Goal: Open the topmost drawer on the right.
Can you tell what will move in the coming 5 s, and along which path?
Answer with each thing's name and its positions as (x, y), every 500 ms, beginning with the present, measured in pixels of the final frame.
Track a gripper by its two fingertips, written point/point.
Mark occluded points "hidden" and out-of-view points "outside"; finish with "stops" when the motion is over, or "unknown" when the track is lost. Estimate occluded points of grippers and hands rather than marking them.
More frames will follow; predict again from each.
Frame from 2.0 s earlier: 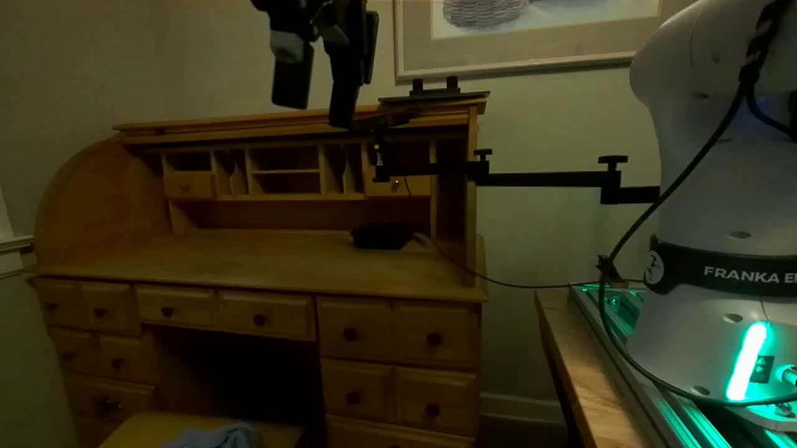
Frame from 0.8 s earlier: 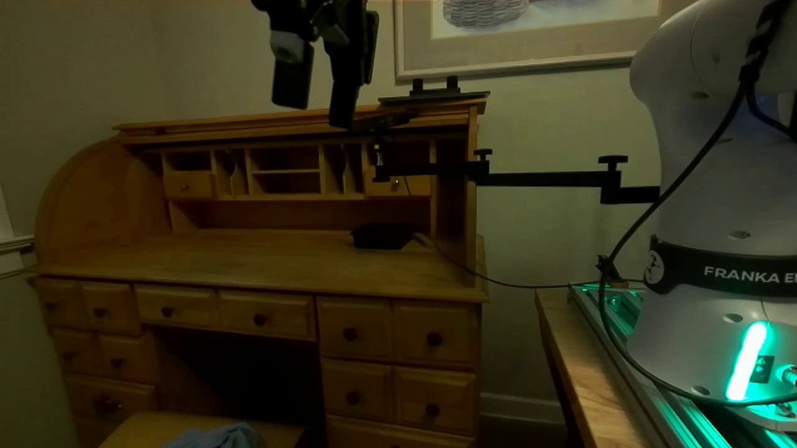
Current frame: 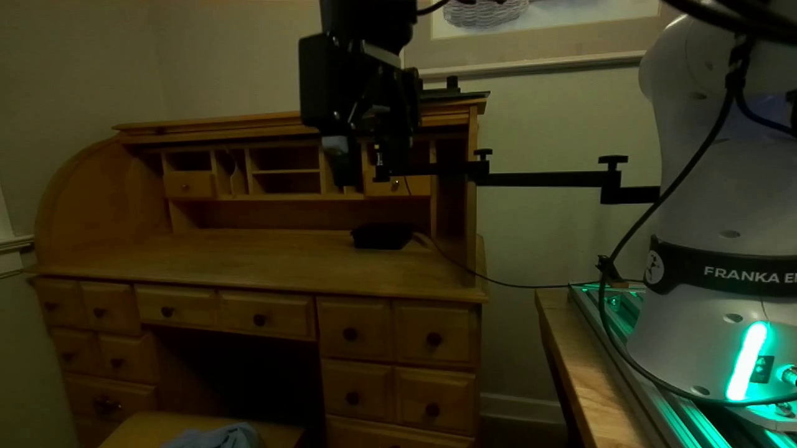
gripper: (397, 174)/(347, 185) (412, 192)/(351, 206) (416, 184)/(358, 197) (418, 183)/(361, 195) (419, 201)/(360, 214) (417, 234)/(359, 248) (432, 259)/(378, 274) (440, 269)/(387, 285) (437, 274)/(384, 287) (420, 290)/(369, 295) (415, 306)/(366, 307)

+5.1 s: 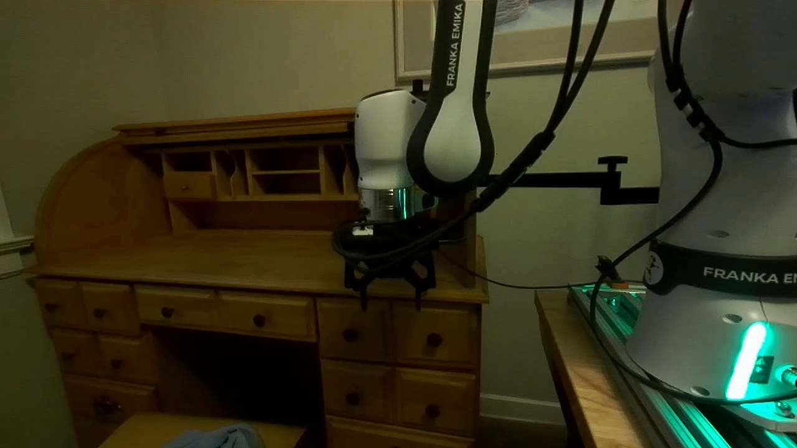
gripper: (415, 308)/(366, 308) (413, 318)/(366, 316) (411, 323)/(366, 320) (411, 323)/(366, 320) (407, 325)/(362, 321) (396, 325)/(353, 322) (404, 329)/(362, 326) (397, 327)/(357, 323) (390, 327)/(352, 323) (384, 331)/(346, 326) (378, 333)/(345, 328)

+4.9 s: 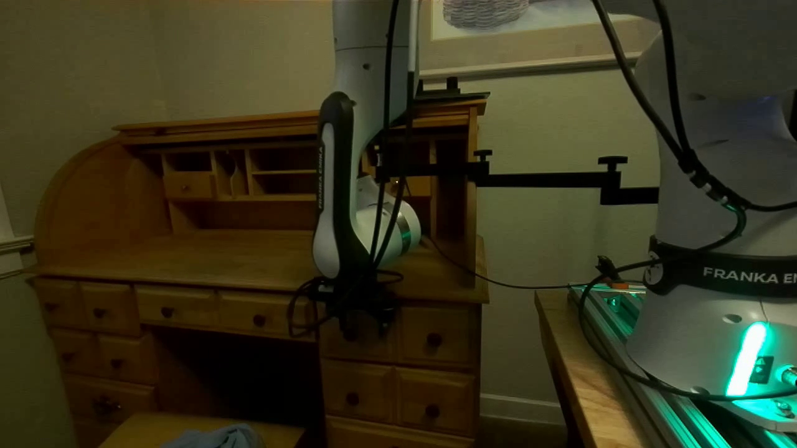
gripper: (380, 333)/(345, 328) (360, 331)/(343, 329) (352, 327)/(346, 326) (357, 329)/(347, 327) (371, 334)/(341, 329) (374, 339)/(337, 333) (372, 341)/(340, 337) (354, 340)/(340, 338) stops

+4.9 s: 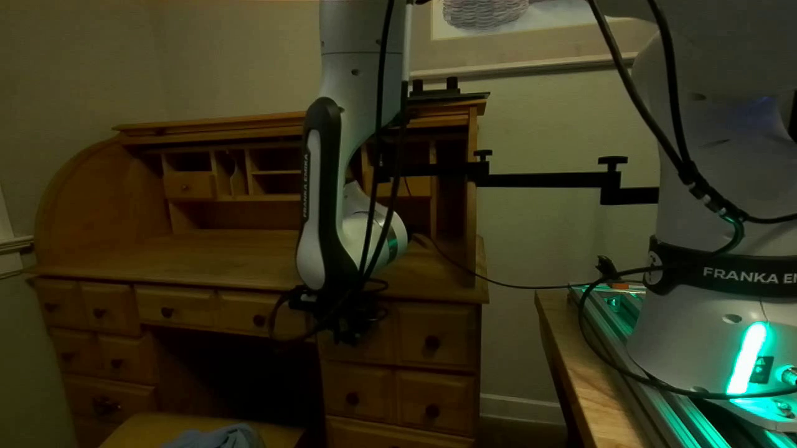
gripper: (353, 343)/(338, 341) (347, 351)/(332, 349) (344, 355)/(329, 353) (326, 381)/(308, 380) (327, 379)/(298, 377) (346, 359)/(303, 355) (357, 357)/(315, 352) (360, 354)/(325, 350) (345, 354)/(330, 351) stops

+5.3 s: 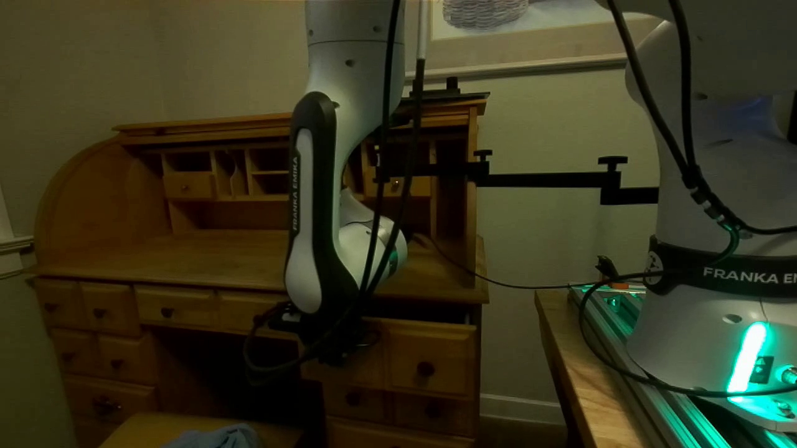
wooden drawer with two knobs: (389, 348) (385, 353) (383, 357) (379, 362) (376, 365) (371, 372) stops
gripper: (339, 363)/(323, 360) (332, 371)/(316, 368) (329, 376)/(312, 374) (322, 386)/(304, 384) (318, 393)/(299, 392) (303, 416)/(282, 417) outside (281, 408)/(217, 411) (300, 357)/(237, 363) (320, 319)/(262, 326) (349, 300)/(300, 311)

